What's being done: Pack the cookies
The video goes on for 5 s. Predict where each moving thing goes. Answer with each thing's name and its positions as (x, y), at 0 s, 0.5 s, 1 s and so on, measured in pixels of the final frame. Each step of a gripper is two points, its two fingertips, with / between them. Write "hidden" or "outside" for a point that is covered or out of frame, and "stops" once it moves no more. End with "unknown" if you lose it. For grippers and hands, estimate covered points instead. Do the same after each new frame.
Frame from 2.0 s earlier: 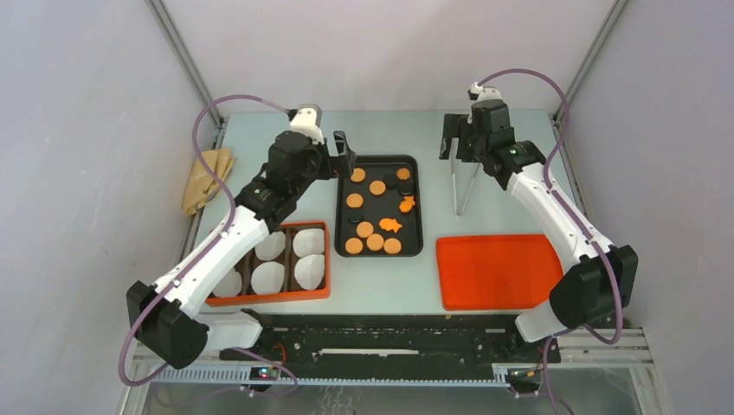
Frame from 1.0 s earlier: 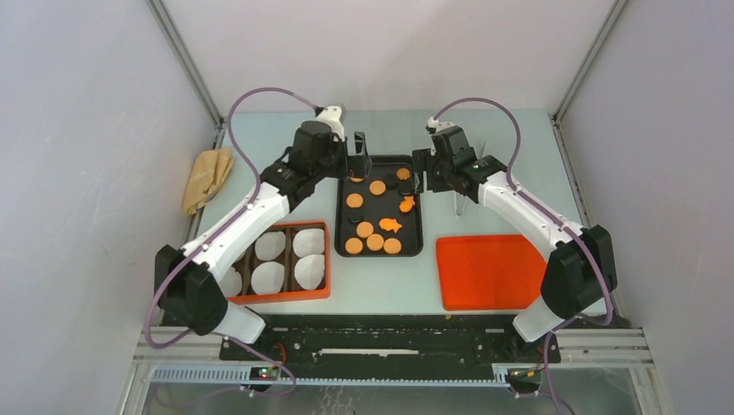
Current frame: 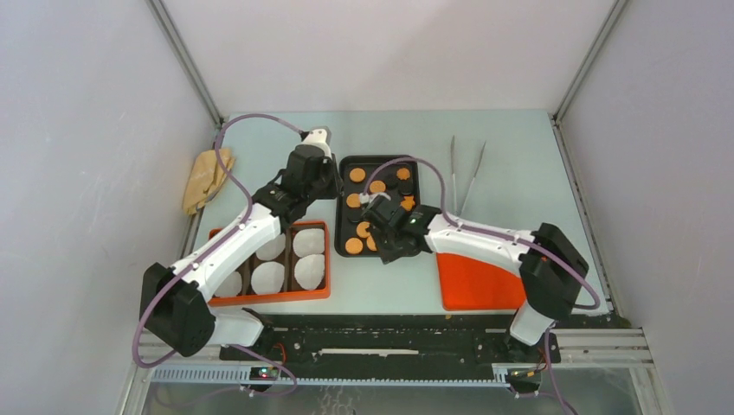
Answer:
black baking tray: (378, 205) (377, 201) (366, 183) (358, 170) stops
orange box with paper cups: (268, 264) (268, 264) (268, 264) (268, 264) (281, 262) (314, 258) (337, 254) (344, 250) stops
orange fish-shaped cookie: (407, 204) (407, 199) (392, 179) (384, 165) (383, 160) (383, 160) (383, 160) (383, 160) (383, 160) (383, 160) hidden
round orange cookie: (377, 188) (375, 184) (360, 168) (352, 155) (351, 152) (351, 152) (351, 152) (351, 152) (351, 152) hidden hidden
robot's left gripper: (341, 181)/(341, 181) (336, 182)/(336, 182) (318, 199)/(318, 199) (311, 226)/(311, 226) (327, 246)/(327, 246) (374, 237)/(374, 237) (399, 220)/(399, 220) (390, 192)/(390, 192) (371, 200)/(371, 200) (365, 195)/(365, 195) (357, 154)/(357, 154)
robot's right gripper: (385, 257)/(385, 257) (392, 258)/(392, 258) (386, 229)/(386, 229) (381, 205)/(381, 205) (399, 197)/(399, 197) (416, 203)/(416, 203) (440, 195)/(442, 195) (446, 196)/(472, 200) (451, 184)/(473, 188) (453, 188)/(479, 194) (451, 177)/(473, 180)

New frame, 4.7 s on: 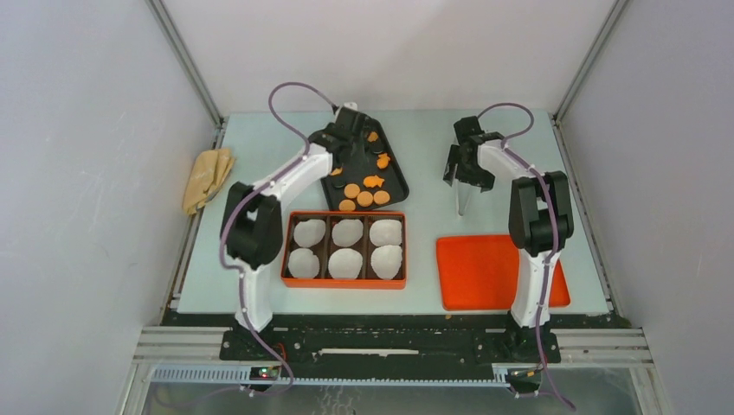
black baking tray: (358, 167) (363, 168) (368, 169) (382, 171) (403, 174) (403, 174) (402, 172) (401, 167) stops
orange fish-shaped cookie: (383, 160) hidden hidden hidden hidden (424, 166) (424, 164) (424, 159) (420, 154) stops
round orange cookie: hidden hidden (357, 154) hidden hidden (391, 160) (391, 158) (391, 153) (387, 151) (384, 151) hidden
robot's left gripper: (358, 159)/(358, 159) (366, 165)/(366, 165) (413, 193)/(413, 193) (439, 194)/(439, 194) (444, 194)/(445, 193) (402, 216)/(402, 216) (385, 235)/(385, 235) (384, 226)/(384, 226) (390, 223)/(390, 223) (388, 224)/(388, 224) (390, 215)/(390, 215)
robot's right gripper: (455, 184)/(481, 190) (442, 179)/(463, 182) (444, 183)/(466, 187) (450, 177)/(473, 182) (456, 184)/(480, 190) (452, 200)/(477, 205) (454, 202)/(479, 207) (460, 201)/(484, 207) (459, 193)/(483, 198) (460, 187)/(484, 192) (470, 194)/(482, 196)

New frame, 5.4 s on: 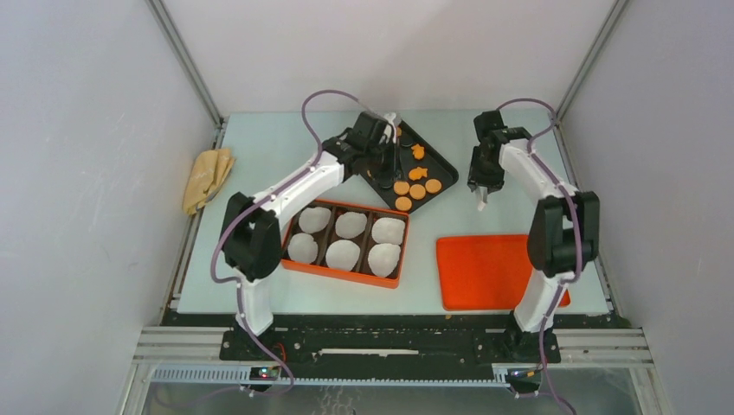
metal tongs: (481, 172) (454, 180) (443, 174) (431, 163) (423, 159) (417, 153) (423, 157) (423, 166) (382, 199) (345, 230) (339, 225)
orange fish-shaped cookie: (417, 151) (417, 151) (417, 151) (417, 151) (413, 146) hidden hidden hidden (360, 180) (313, 225) (310, 227)
robot's left gripper: (405, 178)/(405, 178) (413, 154)/(413, 154) (371, 163)/(371, 163) (358, 174)/(359, 174) (358, 175)/(358, 175) (359, 175)/(359, 175) (365, 179)/(365, 179) (328, 157)/(328, 157) (304, 154)/(304, 154) (292, 152)/(292, 152) (291, 153)/(291, 153)
robot's right gripper: (474, 190)/(486, 192) (452, 191)/(465, 191) (441, 190)/(453, 188) (430, 180)/(442, 178) (422, 174)/(434, 172) (417, 166)/(430, 164) (421, 169)/(430, 168) (427, 176)/(436, 174) (382, 211)/(391, 205) (349, 238)/(357, 232) (344, 231)/(351, 225)

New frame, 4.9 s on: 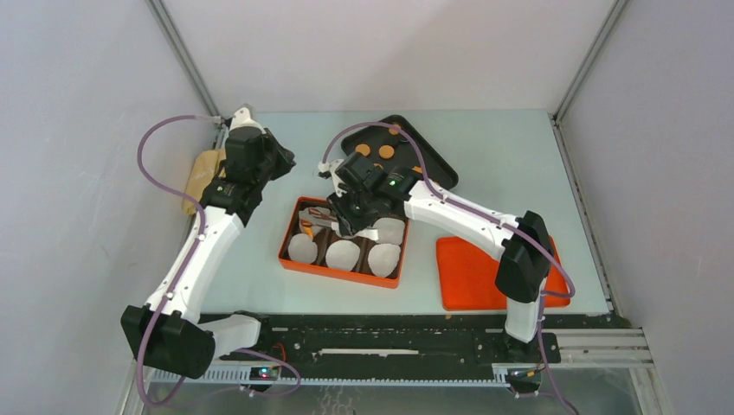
metal tongs: (338, 226) (344, 219) (391, 177) (403, 169) (401, 168) (397, 165) (398, 160) (403, 163) (403, 178) stops
robot's right gripper: (343, 232)/(351, 226) (349, 224)/(356, 219) (398, 179)/(406, 175) (410, 188)/(418, 185) (404, 182)/(412, 180) (396, 178)/(411, 174) (396, 177)/(406, 174) (402, 176)/(413, 173) (404, 196)/(413, 192) (408, 196)/(416, 193) (403, 193)/(413, 190)

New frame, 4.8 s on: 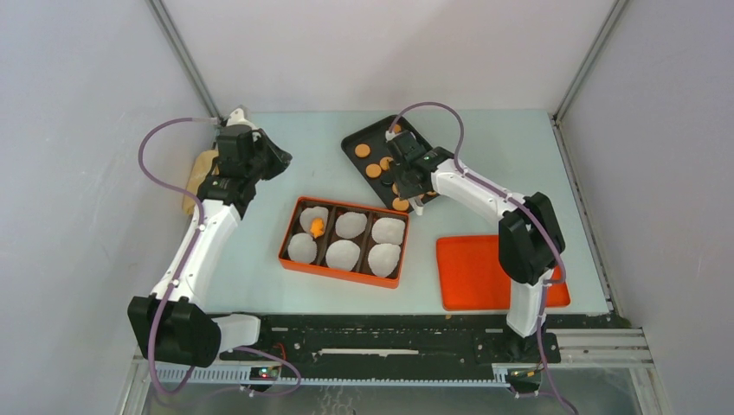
metal tongs: (401, 181) (396, 179) (394, 178) (399, 174) (395, 178) (359, 233) (337, 249) (335, 248) (341, 236) (344, 227) (344, 225)
round orange cookie: (388, 164) (385, 161) hidden hidden (380, 159) (336, 220) (316, 239) (305, 247) stops
robot's left gripper: (288, 155)/(288, 155) (289, 155)/(289, 155) (290, 155)/(290, 155) (292, 155)/(292, 155) (288, 154)/(288, 154) (263, 152)/(263, 152) stops
robot's right gripper: (405, 195)/(415, 192) (397, 188)/(408, 184) (395, 188)/(410, 183) (398, 187)/(408, 184) (397, 186)/(408, 182) (355, 248)/(363, 240) (340, 260)/(348, 251) (334, 257)/(348, 242) (339, 249)/(355, 233) (355, 240)/(367, 228) (357, 232)/(367, 220)

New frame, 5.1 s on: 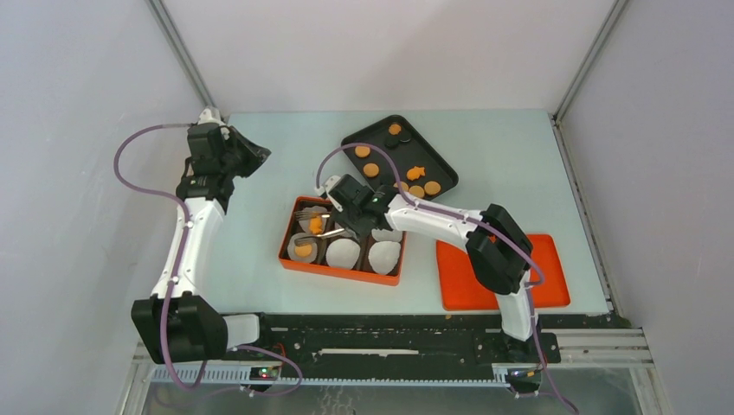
metal tongs: (344, 225) (344, 220) (345, 219) (346, 225) (348, 230) (346, 229) (341, 225) (342, 202) (420, 158) (463, 167) (470, 170)
robot's left gripper: (268, 151)/(268, 151) (269, 151)/(269, 151) (271, 152)/(271, 152) (270, 151)/(270, 151) (271, 151)/(271, 151) (271, 151)/(271, 151) (271, 152)/(271, 152) (272, 153)/(272, 153) (288, 154)/(288, 154) (297, 157)/(297, 157) (301, 160)/(301, 160)
robot's right gripper: (358, 230)/(368, 218) (363, 228)/(370, 219) (361, 229)/(364, 225) (355, 216)/(356, 213) (365, 205)/(374, 196) (364, 228)/(371, 222) (363, 227)/(363, 227) (360, 207)/(360, 207) (441, 167)/(441, 167) (479, 178)/(479, 178) (480, 186)/(495, 184)

